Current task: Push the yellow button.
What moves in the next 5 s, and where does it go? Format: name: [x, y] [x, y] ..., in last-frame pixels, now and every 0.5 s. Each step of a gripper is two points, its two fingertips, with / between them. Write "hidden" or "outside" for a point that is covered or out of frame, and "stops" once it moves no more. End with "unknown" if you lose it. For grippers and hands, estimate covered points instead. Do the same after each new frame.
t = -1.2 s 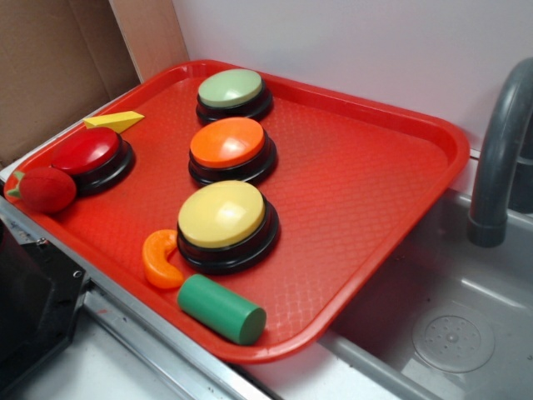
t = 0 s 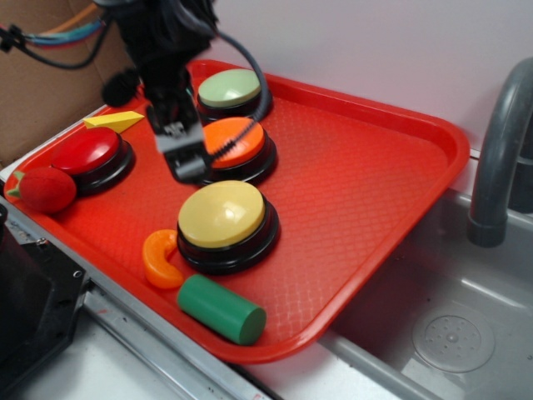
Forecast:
yellow button with black base: [227, 226] [227, 227] [216, 229] [210, 229] [210, 229] [204, 232] [185, 241] stops
toy orange segment: [161, 259] [161, 259] [152, 256] [148, 255] [148, 255] [140, 250] [115, 233] stops
robot's right gripper: [184, 100]/[196, 155] [249, 180]/[260, 226] [256, 200]/[261, 248] [228, 132]/[235, 184] [180, 175]/[189, 224] [231, 197]/[243, 245] [223, 164]/[232, 214] [187, 101]/[199, 145] [193, 86]/[207, 125] [208, 81]/[223, 115] [195, 74]/[212, 109]

